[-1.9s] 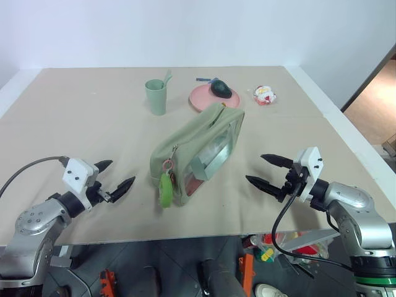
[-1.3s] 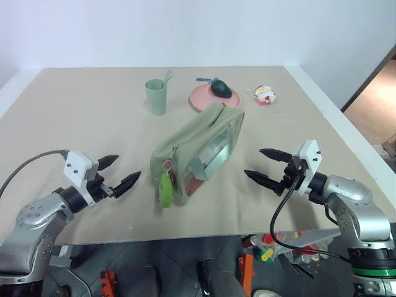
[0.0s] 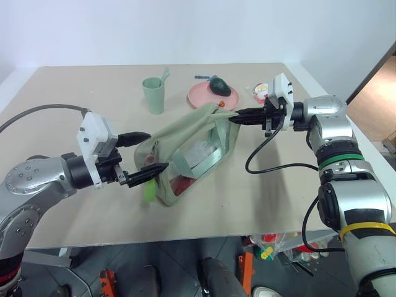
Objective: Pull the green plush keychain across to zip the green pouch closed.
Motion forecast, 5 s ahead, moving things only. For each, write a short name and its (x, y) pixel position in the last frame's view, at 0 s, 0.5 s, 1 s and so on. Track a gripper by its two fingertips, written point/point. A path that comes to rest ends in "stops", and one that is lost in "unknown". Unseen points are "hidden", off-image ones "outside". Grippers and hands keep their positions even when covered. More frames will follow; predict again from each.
green pouch: (187, 152) (192, 151) (208, 142) (211, 145) (209, 147) (210, 147) (211, 146) (209, 146) stops
green plush keychain: (150, 185) (141, 177) (147, 148) (151, 148) (149, 152) (150, 152) (150, 152) (149, 149) stops
left gripper: (151, 135)/(169, 164) (140, 134)/(159, 161) (145, 121)/(163, 147) (152, 132)/(169, 158) (151, 136)/(167, 160) (151, 138)/(167, 163) (151, 140)/(168, 164) (145, 135)/(163, 157) (133, 144)/(152, 156) (141, 147)/(160, 159) (142, 144)/(160, 157)
right gripper: (234, 113)/(228, 119) (247, 118)/(240, 124) (262, 123)/(254, 128) (266, 135)/(256, 141) (261, 144)/(244, 156) (262, 144)/(244, 158) (264, 138)/(253, 149) (264, 136)/(257, 142) (262, 137)/(255, 141) stops

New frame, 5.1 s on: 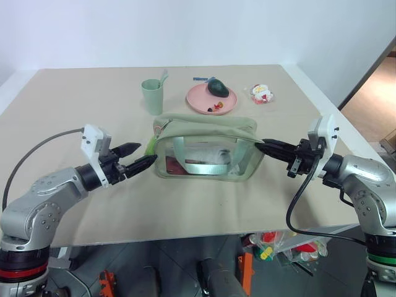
green plush keychain: (150, 148) (148, 148) (150, 136) (185, 112) (183, 114) (178, 116) (175, 117) (176, 118) (179, 119) (182, 118) (183, 114)
left gripper: (141, 144)/(158, 156) (144, 151)/(150, 156) (146, 141)/(149, 144) (185, 117)/(190, 123) (179, 116)/(188, 134) (153, 127)/(166, 152) (152, 139)/(162, 151) (159, 140)/(162, 143) (163, 140)/(165, 142) (165, 139)/(168, 142) (166, 138)/(169, 141)
right gripper: (261, 140)/(254, 144) (261, 139)/(254, 144) (261, 139)/(254, 144) (260, 138)/(254, 143) (260, 138)/(254, 143) (259, 136)/(252, 141) (258, 135)/(250, 144) (239, 120)/(228, 142) (196, 99)/(186, 131) (180, 109)/(171, 134) (179, 111)/(173, 122)

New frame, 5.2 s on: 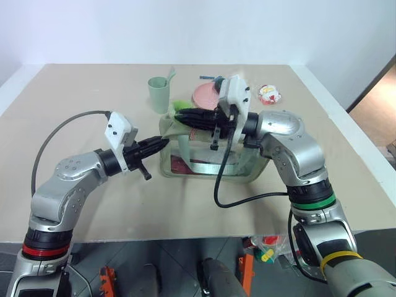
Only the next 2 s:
green plush keychain: (184, 113) (236, 114) (293, 126) (272, 162) (267, 170)
left gripper: (166, 138)/(170, 140) (168, 137)/(171, 139) (170, 137)/(172, 139) (171, 132)/(174, 135) (152, 128)/(167, 143)
right gripper: (178, 111)/(174, 117) (232, 109)/(228, 114) (293, 119)/(289, 123) (272, 152)/(268, 158) (291, 118)/(273, 135)

